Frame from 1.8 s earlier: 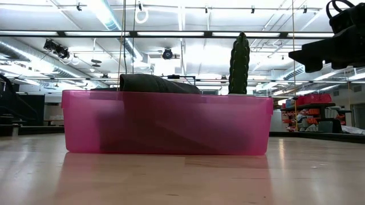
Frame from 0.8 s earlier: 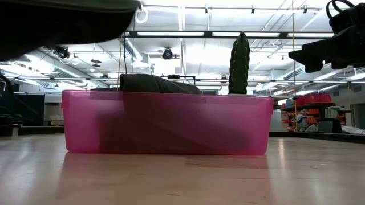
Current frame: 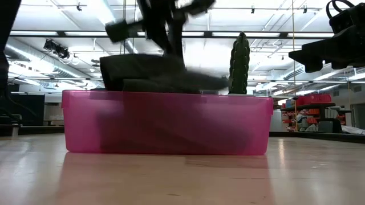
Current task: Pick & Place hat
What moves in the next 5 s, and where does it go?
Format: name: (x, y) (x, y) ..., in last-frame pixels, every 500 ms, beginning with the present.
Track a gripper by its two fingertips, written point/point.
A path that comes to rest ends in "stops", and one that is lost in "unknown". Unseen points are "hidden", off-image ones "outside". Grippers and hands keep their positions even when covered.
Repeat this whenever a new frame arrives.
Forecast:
pink plastic bin: (167, 122) (192, 124) (195, 124) stops
folded dark gray towel: (159, 73) (169, 77) (166, 69) (165, 66) stops
robot's left gripper: (179, 64)/(179, 64) (207, 109)/(206, 109) (207, 87)/(197, 92) (174, 36)/(157, 39) (119, 38)/(108, 39) (107, 92)/(96, 100) (111, 107)/(103, 114) (115, 110)/(109, 116) (117, 112)/(111, 118) (103, 112)/(98, 121) (102, 120)/(102, 120)

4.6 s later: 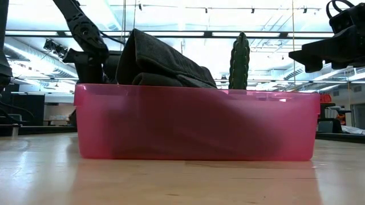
dark blue hat: (102, 125) (104, 118) (125, 90) (151, 41) (176, 54) (201, 67) (197, 71) (189, 72) (192, 66) hidden hidden
robot's left gripper: (104, 112)/(100, 121) (105, 115)/(105, 115) (123, 64)/(123, 64) (141, 19)/(141, 19) (169, 19)/(169, 19) (183, 47)/(183, 47) (165, 87)/(165, 86) (161, 91)/(162, 90) (164, 55)/(165, 54) (164, 67)/(165, 66) (162, 68)/(164, 66)

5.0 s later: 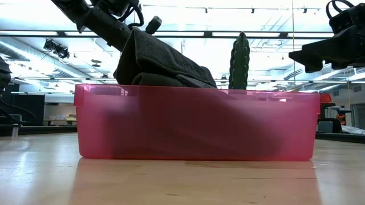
robot's left gripper: (162, 68)/(164, 66) (161, 69)/(164, 65) (137, 81)/(146, 74) (154, 56)/(157, 53) (170, 62)/(170, 62) (173, 108)/(173, 108) (175, 95)/(175, 95) (174, 44)/(174, 43) (169, 46)/(170, 45) (148, 29)/(149, 28) (107, 26)/(107, 25)

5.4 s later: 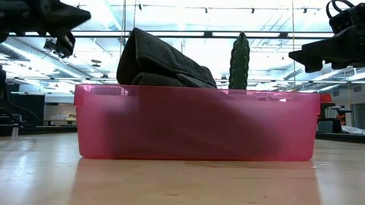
robot's left gripper: (91, 16)/(90, 15) outside outside outside stops

